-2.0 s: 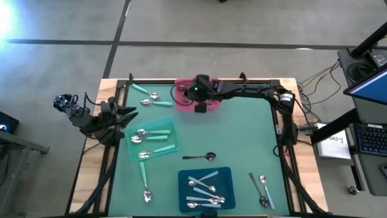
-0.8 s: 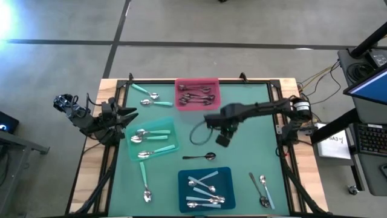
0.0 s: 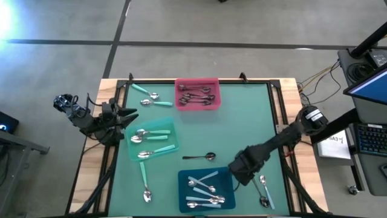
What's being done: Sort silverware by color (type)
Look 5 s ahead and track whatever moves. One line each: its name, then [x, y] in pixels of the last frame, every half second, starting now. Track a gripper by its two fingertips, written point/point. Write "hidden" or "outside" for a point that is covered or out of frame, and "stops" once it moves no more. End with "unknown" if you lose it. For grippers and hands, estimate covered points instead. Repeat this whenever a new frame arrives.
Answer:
dark metal spoon: [260, 191] [260, 191] [260, 191] [250, 174] [239, 157] [229, 140] [222, 131] [223, 132] [223, 132] [217, 122] [210, 111]
robot's right gripper: [252, 174]/[255, 169] [253, 185]/[256, 181] [253, 184]/[256, 181] [253, 177]/[253, 176] [240, 160]/[241, 160] [223, 138]/[223, 137] [214, 128]/[214, 128] [215, 129]/[216, 129] [216, 131]/[216, 131] [216, 131]/[216, 130] [199, 109]/[199, 109]

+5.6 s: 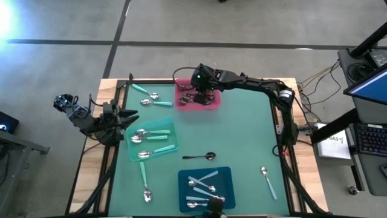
green plastic tray: [152, 139] [152, 139] [152, 139] [152, 139] [152, 139] [152, 139] [152, 138] [152, 133] [153, 130] [153, 135] [152, 142]
robot's left gripper: [138, 112]/[139, 116] [138, 109]/[139, 113] [148, 116]/[150, 120] [153, 109]/[155, 112] [151, 103]/[153, 106] [157, 102]/[158, 106] [160, 103]/[161, 106] [162, 100]/[162, 104] [161, 107]/[161, 109] [165, 117]/[165, 118] [165, 110]/[165, 112]
robot's right gripper: [196, 86]/[197, 86] [202, 89]/[203, 86] [210, 96]/[211, 93] stops

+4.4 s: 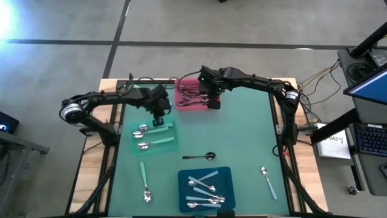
green-handled spoon: [156, 103] [156, 103] [156, 103] [156, 103] [156, 103] [157, 103] [158, 109] [154, 124] [149, 138] [153, 142] [158, 147]
green plastic tray: [153, 133] [152, 142] stops
robot's left gripper: [164, 113]/[164, 114] [165, 113]/[165, 114] [161, 103]/[161, 107] [163, 101]/[163, 107] [163, 104]/[163, 109] [163, 105]/[163, 107] [165, 107]/[165, 108] [163, 121]/[163, 122] [156, 139]/[156, 141] stops

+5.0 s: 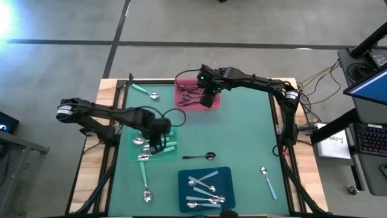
green-handled spoon: [146, 183] [146, 183] [146, 183] [146, 183] [146, 183] [150, 183] [154, 172] [157, 145] [158, 141] stops
robot's left gripper: [157, 140]/[158, 143] [157, 160]/[159, 161] [143, 176]/[150, 178] [140, 178]/[149, 180] [142, 177]/[150, 180] [150, 179]/[152, 179] [150, 170]/[152, 171] [155, 138]/[156, 139] [156, 135]/[158, 137] [157, 118]/[162, 121] [156, 99]/[163, 103]

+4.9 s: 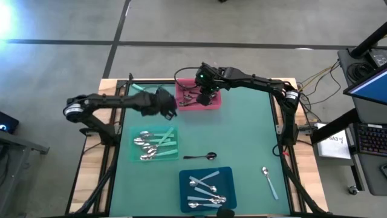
green-handled spoon: [146, 91] [146, 91] [146, 91] [146, 91] [146, 91] [146, 91] [148, 91] [151, 91] [154, 96] [154, 121] [153, 139]
robot's left gripper: [158, 102]/[164, 106] [145, 91]/[150, 93] [149, 92]/[152, 95] [148, 88]/[149, 92] [148, 91]/[148, 94] [149, 94]/[148, 97] [151, 96]/[151, 96] [155, 91]/[155, 92] [160, 94]/[160, 95] [158, 120]/[158, 121] [157, 132]/[157, 134]

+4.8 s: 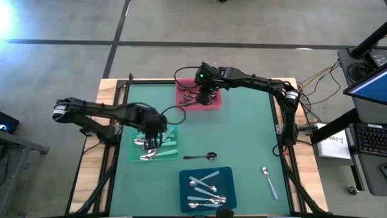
green-handled spoon: [153, 137] [154, 142] [155, 145] stops
robot's left gripper: [157, 132]/[157, 133] [156, 130]/[157, 133] [154, 144]/[155, 147] [155, 141]/[155, 144] [152, 135]/[152, 138] [157, 130]/[157, 132] [165, 124]/[165, 127] [181, 138]/[180, 141] [192, 156]/[190, 158] [197, 163]/[195, 167] [200, 157]/[198, 163]
robot's right gripper: [201, 89]/[202, 87] [201, 89]/[202, 87] [195, 84]/[196, 82] [193, 84]/[195, 82] [200, 86]/[201, 83] [213, 104]/[214, 101] [226, 123]/[227, 120] [244, 116]/[246, 114] [247, 125]/[249, 122] stops

